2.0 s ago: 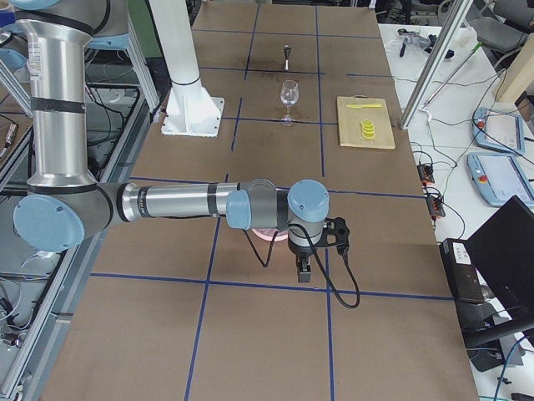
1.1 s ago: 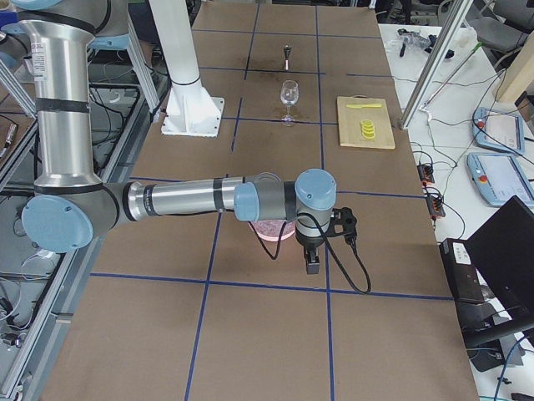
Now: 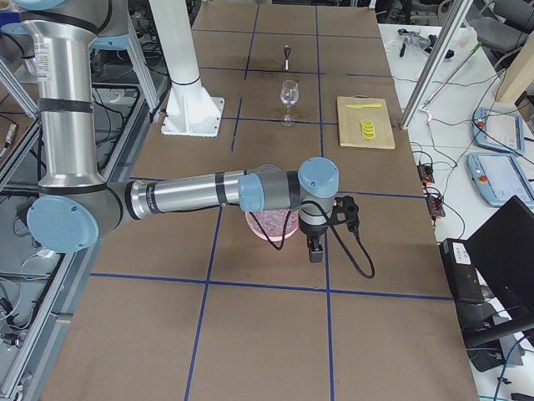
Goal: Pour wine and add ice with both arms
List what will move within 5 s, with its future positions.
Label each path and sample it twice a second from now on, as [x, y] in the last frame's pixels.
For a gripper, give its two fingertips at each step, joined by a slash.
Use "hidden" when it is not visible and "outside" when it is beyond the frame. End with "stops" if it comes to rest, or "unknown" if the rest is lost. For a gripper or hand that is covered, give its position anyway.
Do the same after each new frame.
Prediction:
robot's left gripper: outside/[287, 3] [282, 4]/[281, 11] [272, 24]/[273, 31] [268, 36]/[270, 43] [271, 42]/[273, 49] [276, 45]/[278, 53] [279, 49]/[281, 58] [282, 54]/[284, 63] [285, 53]/[287, 61] [286, 54]/[287, 61] [287, 57]/[288, 61]
robot's right gripper: [308, 228]/[313, 257] [312, 212]/[313, 240] [312, 197]/[312, 224] [305, 178]/[303, 203] [294, 175]/[293, 198] [279, 182]/[278, 205] stops

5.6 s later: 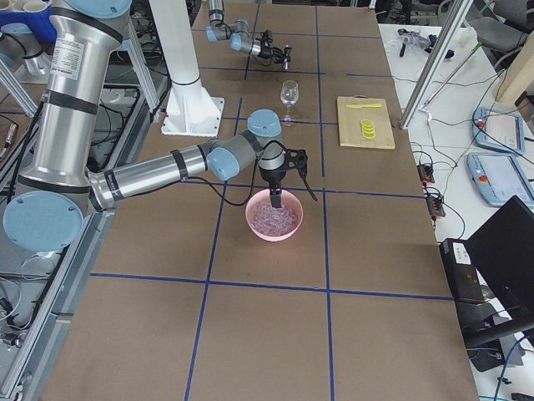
steel jigger: [287, 58] [293, 49] [298, 41] [303, 34] [305, 33] [302, 42] [299, 50] [296, 56] [292, 60] [290, 63] [290, 63]
robot's left gripper: [288, 58]/[288, 61] [291, 54]/[291, 56] [297, 43]/[298, 45] [306, 35]/[306, 37] [309, 33]/[309, 35] [307, 39]/[306, 41] [301, 54]/[300, 57] [297, 60]/[296, 63] [293, 62]/[292, 66] stops
robot's right gripper: [277, 184]/[278, 206] [277, 184]/[278, 206] [278, 184]/[279, 206] [275, 192]/[276, 215] [274, 197]/[275, 219] [274, 197]/[276, 219] stops

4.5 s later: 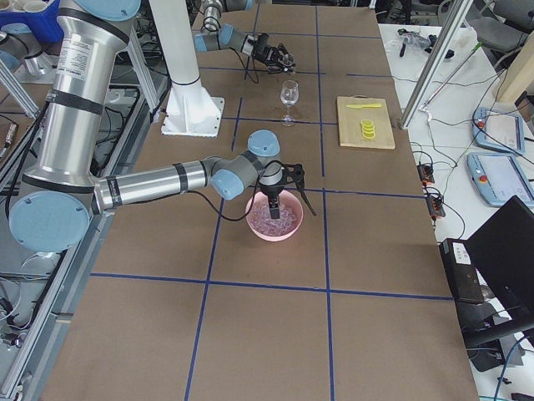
steel jigger: [290, 63] [290, 63] [290, 63] [291, 63] [292, 63] [293, 63] [293, 62] [294, 59] [294, 57] [295, 54] [295, 50]
robot's left gripper: [294, 67]/[292, 71] [295, 66]/[293, 70] [296, 65]/[294, 69] [296, 64]/[294, 69] [297, 63]/[295, 67] [297, 63]/[296, 67] [298, 63]/[296, 67] [298, 61]/[296, 66] [299, 58]/[298, 63] [300, 51]/[299, 55] [300, 46]/[298, 51]

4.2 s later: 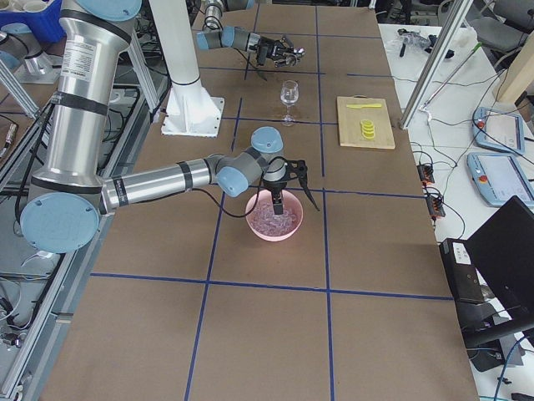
steel jigger: [295, 56] [295, 52] [295, 49] [295, 45] [295, 45] [294, 41] [294, 38] [293, 37] [292, 36] [292, 39] [291, 43]
clear ice cube: [276, 221] [276, 221] [276, 221] [276, 221] [276, 221] [277, 220] [277, 219] [281, 212] [284, 206] [286, 199] [288, 190]
robot's left gripper: [300, 56]/[298, 60] [300, 48]/[299, 53] [300, 45]/[299, 50] [300, 45]/[299, 49] [300, 45]/[298, 49] [299, 40]/[297, 45] [299, 37]/[297, 41] [298, 34]/[297, 39] [296, 35]/[295, 39] [294, 40]/[294, 44] [293, 44]/[292, 47]
robot's right gripper: [278, 191]/[280, 213] [278, 198]/[279, 219] [280, 201]/[282, 221] [278, 202]/[280, 223] [276, 203]/[278, 223] [276, 206]/[278, 223] [276, 211]/[277, 221] [277, 211]/[278, 216] [282, 204]/[283, 209] [285, 197]/[285, 202] [285, 187]/[286, 192]

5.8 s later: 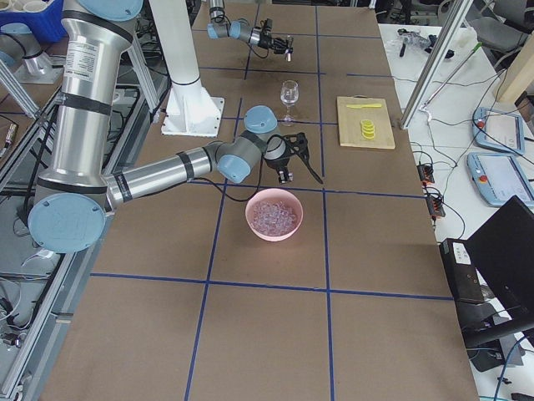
steel jigger: [289, 48] [288, 52] [288, 55] [288, 58] [288, 59] [288, 59] [288, 59] [288, 59] [288, 59] hidden hidden
clear ice cube: [290, 177] [291, 168] [293, 158] [295, 151] [295, 149] [295, 148] [297, 142] [299, 132] [300, 119] [300, 91] [295, 85]
robot's left gripper: [290, 50]/[290, 52] [290, 55]/[290, 57] [290, 58]/[290, 60] [290, 58]/[290, 61] [290, 59]/[289, 61] [289, 58]/[289, 63] [286, 55]/[286, 65] [281, 55]/[279, 64] [273, 58]/[269, 66] [266, 51]/[262, 58] [265, 43]/[260, 50]
robot's right gripper: [286, 176]/[287, 181] [286, 165]/[288, 170] [290, 153]/[291, 159] [292, 148]/[293, 154] [292, 146]/[293, 151] [292, 146]/[293, 151] [293, 141]/[294, 146] [294, 132]/[295, 137] [297, 118]/[299, 123] [297, 88]/[298, 93] [291, 82]/[291, 86]

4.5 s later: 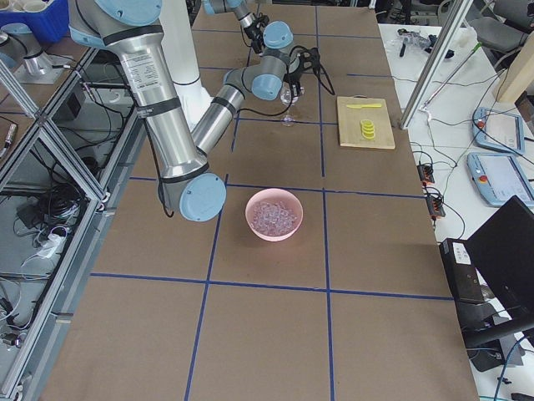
clear ice cube: [300, 91] [296, 85] [291, 80] [290, 87] [289, 94] stops
robot's left gripper: [266, 51]/[262, 59] [264, 43]/[260, 50] [267, 37]/[262, 43] [268, 34]/[263, 39] [270, 30]/[265, 35] [272, 25]/[266, 29] [285, 13]/[278, 19] outside/[301, 4] outside outside outside
robot's right gripper: [298, 89]/[298, 94] [291, 82]/[291, 87] [289, 76]/[289, 81] [285, 78]/[285, 82] [284, 75]/[285, 84] [284, 70]/[286, 88] [290, 74]/[291, 92] [302, 91]/[306, 108] [315, 131]/[323, 147] [311, 172]/[320, 191] [297, 209]/[306, 234]

